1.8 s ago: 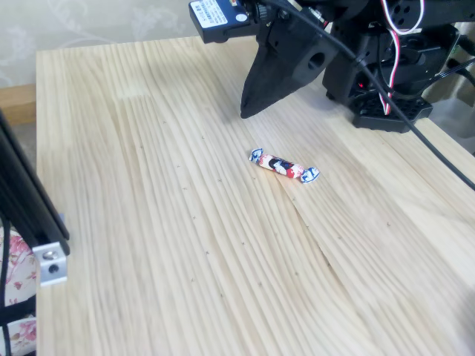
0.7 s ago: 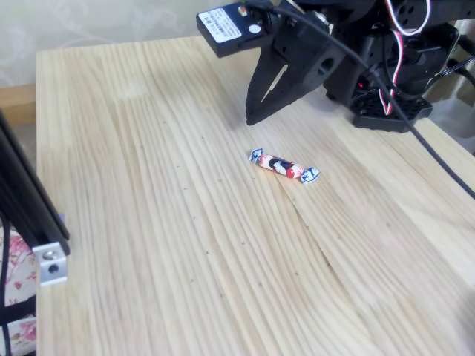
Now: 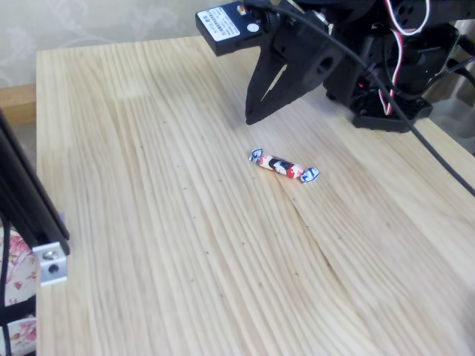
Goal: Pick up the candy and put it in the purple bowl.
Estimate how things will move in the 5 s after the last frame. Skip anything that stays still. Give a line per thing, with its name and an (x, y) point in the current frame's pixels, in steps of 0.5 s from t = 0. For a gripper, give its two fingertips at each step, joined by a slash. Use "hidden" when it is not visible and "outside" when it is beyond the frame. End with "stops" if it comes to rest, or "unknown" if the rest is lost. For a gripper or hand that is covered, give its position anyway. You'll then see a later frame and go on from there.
black robot gripper: (249, 123)/(246, 119) (248, 123)/(246, 118) (247, 119)/(245, 115) (242, 104)/(240, 99) (237, 88)/(235, 82) (214, 74)/(210, 67) (244, 97)/(240, 91) (268, 121)/(265, 118) (281, 138)/(278, 141) (292, 151)/(288, 161) (294, 149)/(286, 169)

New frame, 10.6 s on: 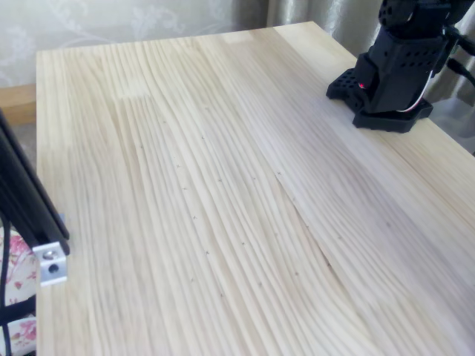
black robot gripper: outside outside outside outside (246, 102)/(242, 94) (238, 95)/(235, 89) (229, 88)/(226, 83) (233, 97)/(231, 93) (237, 106)/(235, 102) (238, 109)/(237, 105) (238, 109)/(237, 105)

